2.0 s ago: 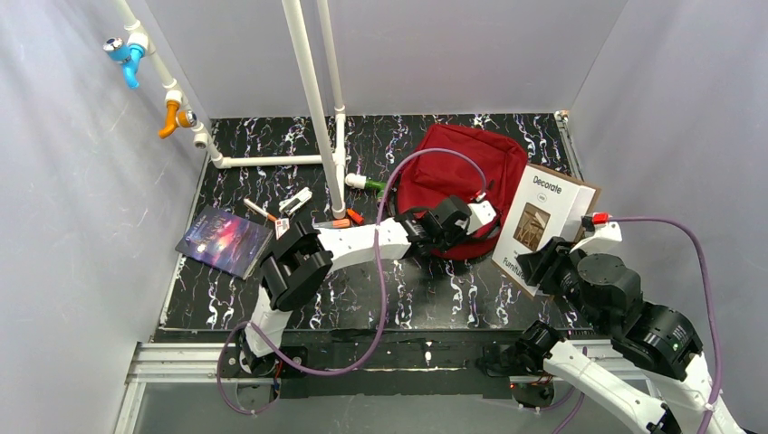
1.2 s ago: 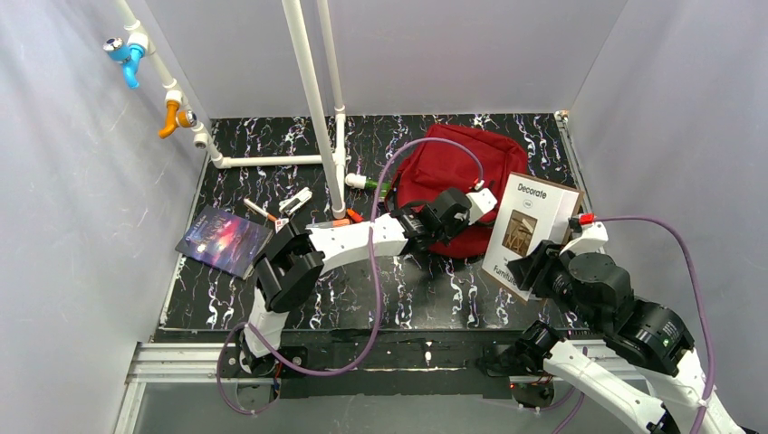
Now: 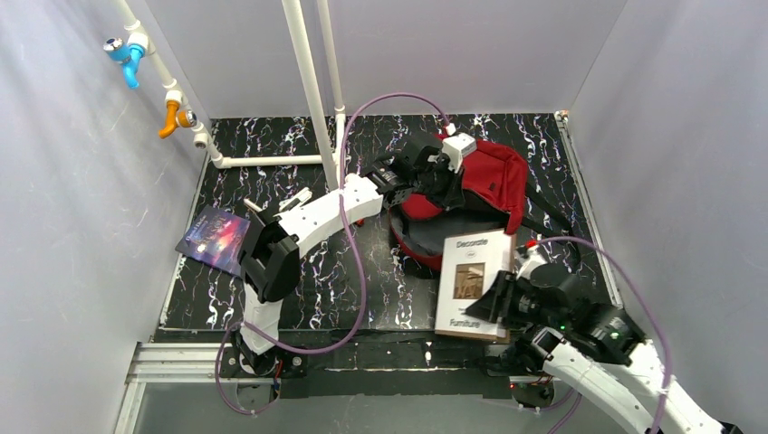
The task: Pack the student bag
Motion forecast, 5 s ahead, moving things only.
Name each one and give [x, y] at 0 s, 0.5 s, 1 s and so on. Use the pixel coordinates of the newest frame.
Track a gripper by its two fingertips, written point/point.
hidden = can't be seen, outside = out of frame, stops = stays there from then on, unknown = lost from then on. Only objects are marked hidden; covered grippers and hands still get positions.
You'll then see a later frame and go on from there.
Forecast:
red backpack: [461, 201] [460, 218] [460, 225] [459, 227] [457, 227] [455, 224] [454, 224] [453, 226] stops
white furniture book: [474, 284] [439, 269] [443, 261] [448, 251] [445, 253] [439, 246] [439, 247] [440, 252] [437, 257] [433, 263] [428, 268]
left gripper: [455, 205]/[462, 200] [454, 217]/[461, 212] [452, 225]/[459, 220] [452, 229]/[459, 224] [453, 229]/[460, 225] [453, 231]/[461, 226] [453, 231]/[460, 226] [453, 229]/[460, 225] [452, 222]/[459, 218] [451, 213]/[458, 208] [450, 204]/[457, 199]
right gripper: [464, 312]/[473, 318] [431, 283]/[439, 293] [434, 268]/[443, 279] [442, 255]/[450, 267] [444, 260]/[453, 271] [441, 257]/[451, 267] [443, 260]/[454, 273] [447, 264]/[459, 283] [446, 272]/[459, 290] [445, 281]/[457, 297] [443, 290]/[455, 303]

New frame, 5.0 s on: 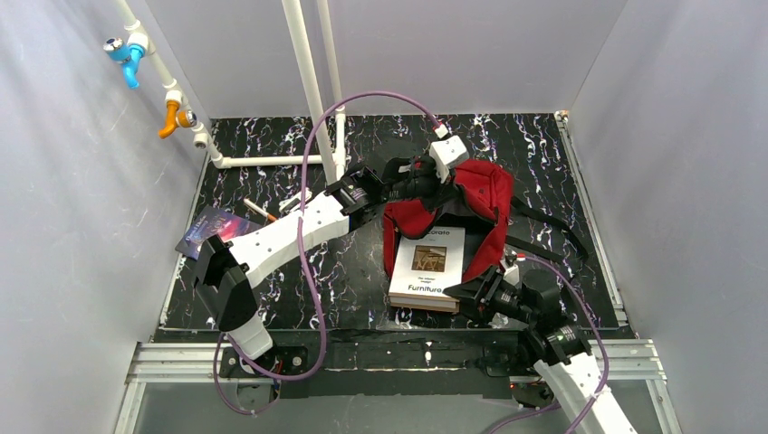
white furniture book: [428, 269] [428, 254] [426, 233] [427, 253] [433, 243] [443, 233] [453, 223] [458, 217] [460, 212] [460, 212] hidden
left gripper: [450, 204]/[457, 199] [448, 206]/[456, 201] [448, 211]/[455, 206] [446, 206]/[454, 201] [446, 206]/[454, 201] [446, 207]/[454, 202] [449, 210]/[456, 205] [453, 213]/[460, 208] [454, 213]/[461, 209] [453, 215]/[460, 210] [432, 253]/[452, 238]
right gripper: [443, 290]/[455, 303] [441, 273]/[454, 287] [440, 246]/[454, 259] [444, 266]/[456, 280] [449, 256]/[461, 271] [455, 244]/[466, 259] [456, 234]/[467, 246] [454, 229]/[464, 240] [463, 223]/[472, 235] [477, 225]/[488, 242] [504, 223]/[511, 235]

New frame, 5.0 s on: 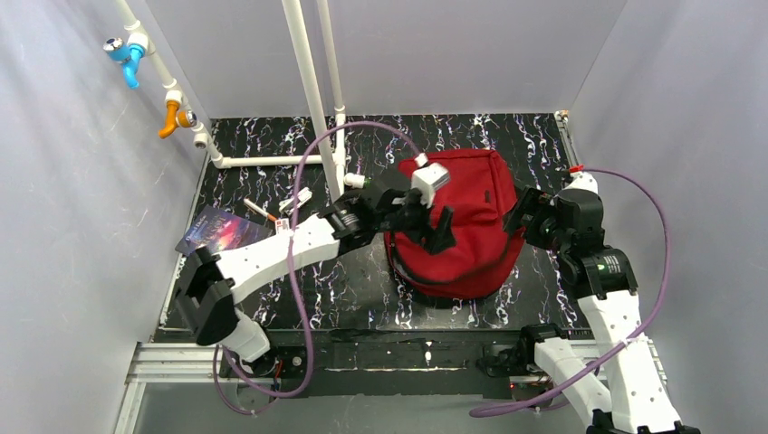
purple galaxy-cover book: [224, 241] [224, 241] [224, 241] [224, 241] [225, 243] [219, 258] [216, 265] [216, 264] [223, 255] [227, 252] [228, 251]
left gripper: [433, 253]/[454, 239] [310, 254]/[308, 220] [239, 227]/[229, 217] [228, 210]/[216, 205] [230, 207]/[217, 203] [236, 226]/[220, 222] [230, 237]/[214, 235] [218, 255]/[206, 247] [228, 264]/[215, 253] [228, 240]/[214, 235] [226, 216]/[212, 214]
right gripper: [504, 223]/[511, 235] [464, 217]/[477, 231] [388, 264]/[400, 273] [381, 267]/[393, 278] [375, 273]/[389, 284] [362, 282]/[375, 295] [344, 297]/[358, 309] [342, 295]/[357, 308] [336, 293]/[349, 305] [326, 286]/[337, 301] [314, 282]/[325, 301]

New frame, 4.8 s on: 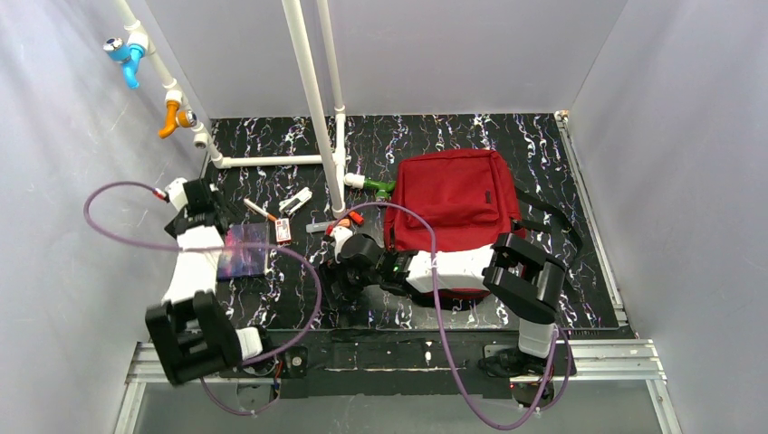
purple galaxy-cover book: [228, 251] [228, 251] [228, 258] [224, 286] [225, 288] [227, 285] [234, 270] [243, 250] [244, 248] [244, 249] [250, 253]
white stapler: [295, 200] [295, 200] [295, 200] [295, 200] [295, 200] [295, 200] [300, 194] [306, 185] stops
small red and white box: [283, 230] [283, 230] [283, 230] [283, 230] [283, 230] [283, 230] [286, 221] [290, 210] stops
left gripper: [227, 225]/[212, 224] [225, 206]/[211, 205] [261, 222]/[246, 216] [264, 256]/[252, 245] [216, 259]/[203, 253] [213, 269]/[202, 261] [219, 260]/[216, 248] [227, 242]/[236, 228] [216, 231]/[226, 219] [207, 233]/[217, 220] [212, 241]/[222, 227]
right gripper: [320, 282]/[330, 300] [308, 282]/[320, 303] [308, 281]/[320, 303] [316, 274]/[328, 298] [315, 272]/[326, 296] [312, 263]/[322, 288] [305, 259]/[313, 282] [296, 257]/[302, 278] [286, 251]/[291, 271] [281, 248]/[286, 268] [286, 245]/[291, 261]

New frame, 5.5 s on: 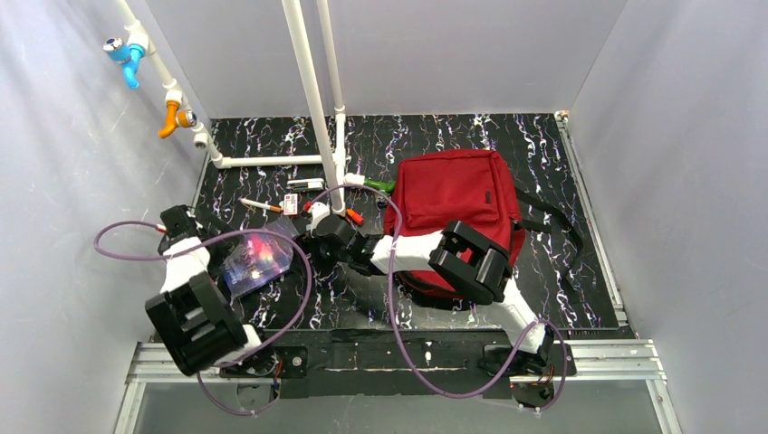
purple galaxy-cover book: [257, 258] [269, 253] [282, 248] [294, 245] [302, 246] [307, 249] [308, 248] [334, 238] [403, 216] [438, 209] [411, 214]
left gripper: [221, 251]/[230, 235] [232, 248]/[245, 229] [242, 246]/[260, 224] [251, 246]/[273, 219] [253, 253]/[280, 220] [251, 259]/[283, 223] [246, 239]/[272, 211] [248, 224]/[268, 201] [280, 230]/[301, 206] [336, 240]/[357, 223] [350, 239]/[364, 227]
right gripper: [293, 241]/[298, 253] [298, 248]/[303, 260] [304, 256]/[308, 267] [314, 258]/[319, 268] [334, 246]/[342, 255] [327, 253]/[336, 260] [325, 254]/[334, 261] [348, 244]/[357, 251] [413, 219]/[420, 225] [447, 216]/[455, 221] [427, 219]/[435, 224]

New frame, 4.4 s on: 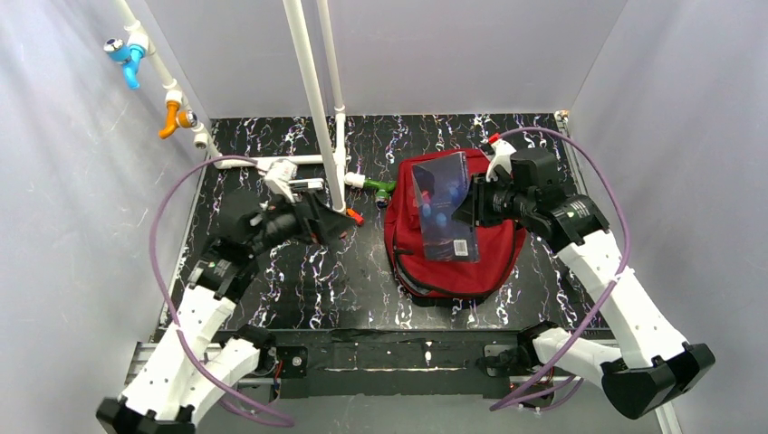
purple galaxy-cover book: [445, 207] [418, 213] [394, 218] [388, 229] [367, 242] [311, 264] [315, 265] [322, 265] [355, 257] [425, 246] [450, 228]
left gripper: [332, 241]/[355, 222] [347, 239]/[362, 226] [359, 238]/[369, 231] [362, 241]/[371, 235] [350, 248]/[358, 243] [300, 265]/[307, 258] [301, 266]/[309, 260] [302, 266]/[310, 259] [304, 259]/[317, 242] [352, 248]/[368, 231] [417, 280]/[428, 259]
right gripper: [452, 215]/[460, 221] [433, 218]/[440, 223] [414, 222]/[422, 225] [405, 221]/[414, 225] [387, 242]/[395, 247] [343, 318]/[354, 327] [342, 302]/[351, 311] [344, 288]/[353, 294] [371, 278]/[379, 275] [436, 261]/[445, 255] [468, 237]/[477, 232]

